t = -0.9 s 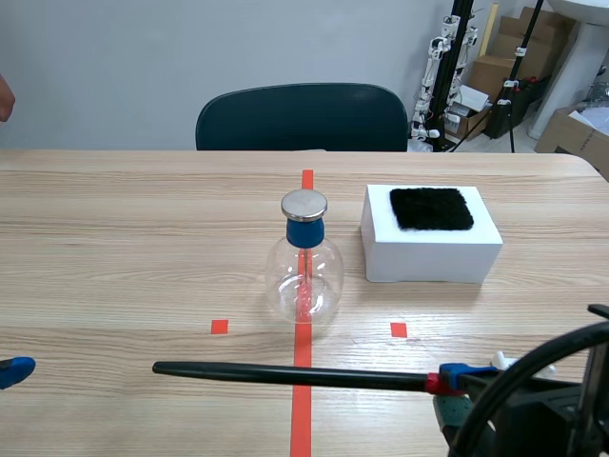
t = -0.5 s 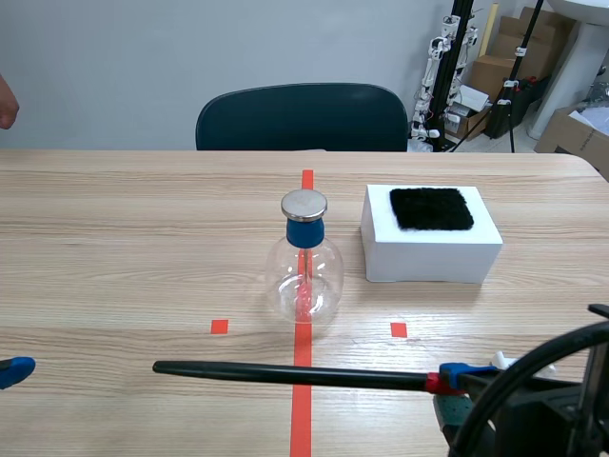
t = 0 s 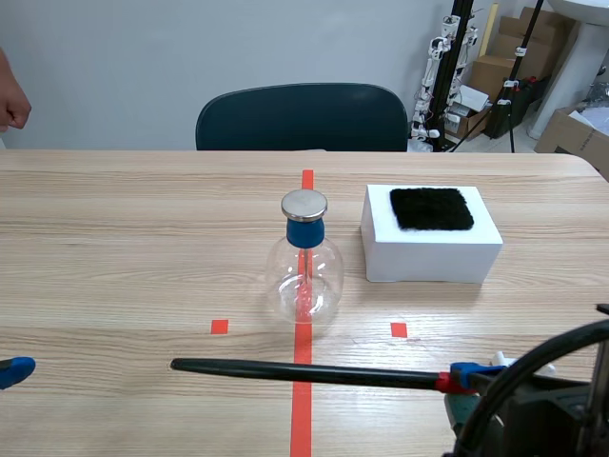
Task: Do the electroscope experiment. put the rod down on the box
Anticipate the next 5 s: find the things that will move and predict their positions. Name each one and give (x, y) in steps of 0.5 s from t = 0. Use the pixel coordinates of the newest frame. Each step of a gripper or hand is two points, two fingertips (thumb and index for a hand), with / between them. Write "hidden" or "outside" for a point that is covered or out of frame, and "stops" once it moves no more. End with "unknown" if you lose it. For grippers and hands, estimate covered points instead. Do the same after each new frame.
black rod with red band: (379, 378) (394, 330) (410, 283) (432, 317) (423, 344) (420, 369) (421, 404) (417, 409) (417, 406) (412, 369) (410, 366)
robot's right gripper: (447, 390)/(449, 375) (484, 380)/(484, 365) (463, 297)/(462, 284) (475, 326)/(474, 313) (478, 371)/(474, 358) (487, 366)/(484, 353) (480, 406)/(476, 393) (472, 413)/(468, 401) (476, 418)/(472, 405) outside/(459, 370) outside/(459, 370)

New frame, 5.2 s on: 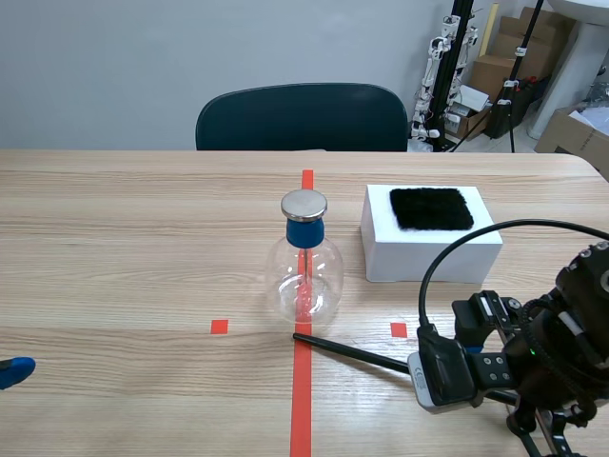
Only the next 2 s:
black rod with red band: (410, 369) (410, 369) (410, 369) (410, 369) (403, 387)
human hand: outside outside outside (134, 346)/(217, 313) (143, 333)/(204, 315)

